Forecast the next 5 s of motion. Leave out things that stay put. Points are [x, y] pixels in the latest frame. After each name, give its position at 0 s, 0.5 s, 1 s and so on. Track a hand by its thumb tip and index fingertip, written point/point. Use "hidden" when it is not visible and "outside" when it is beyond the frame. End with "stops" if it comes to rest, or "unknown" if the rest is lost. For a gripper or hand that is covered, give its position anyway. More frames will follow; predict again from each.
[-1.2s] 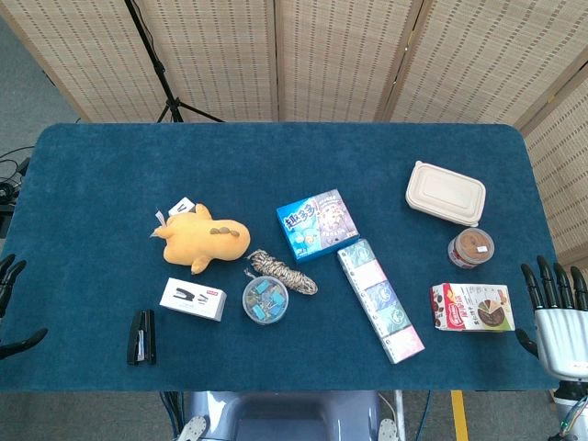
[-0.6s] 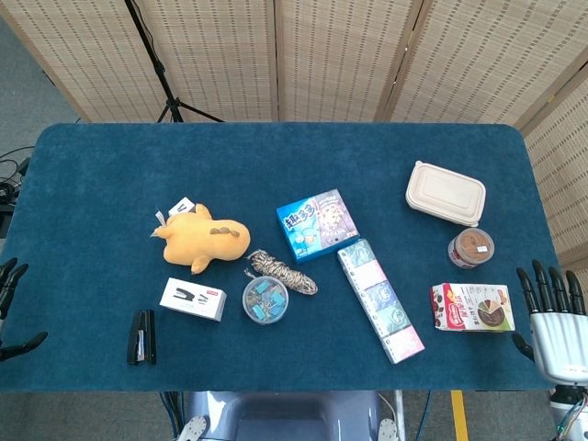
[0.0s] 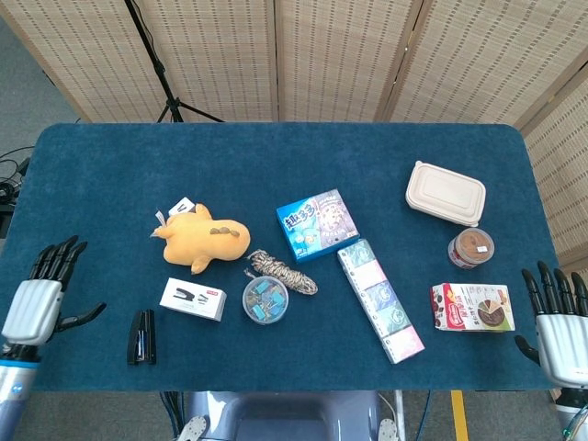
left robot hand: [106, 304]/[87, 243] [224, 260]/[213, 198] [263, 242]/[249, 192] [273, 243]/[256, 199] [254, 238]/[237, 197] [230, 232]/[213, 191] [230, 236]/[217, 188] [254, 246]/[246, 189] [269, 246]/[260, 192] [255, 238]/[243, 191] [235, 233]/[223, 189]
right robot hand: [515, 336]/[524, 269] [523, 335]/[533, 268] [522, 338]/[534, 269] [527, 340]/[542, 269] [527, 340]/[542, 270] [525, 341]/[539, 271] [524, 342]/[538, 271] [526, 342]/[541, 272] [526, 342]/[543, 271] [523, 342]/[539, 271] [521, 343]/[537, 272]

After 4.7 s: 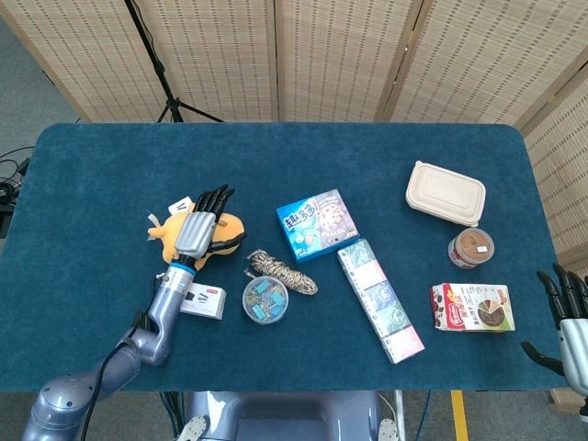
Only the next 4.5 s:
left robot hand: [246, 234]/[234, 189] [227, 232]/[215, 189] [215, 232]/[204, 189] [227, 237]/[219, 187] [266, 246]/[257, 195] [270, 242]/[257, 194] [265, 236]/[250, 191] [234, 234]/[218, 191] [212, 232]/[198, 189] [204, 235]/[193, 185]

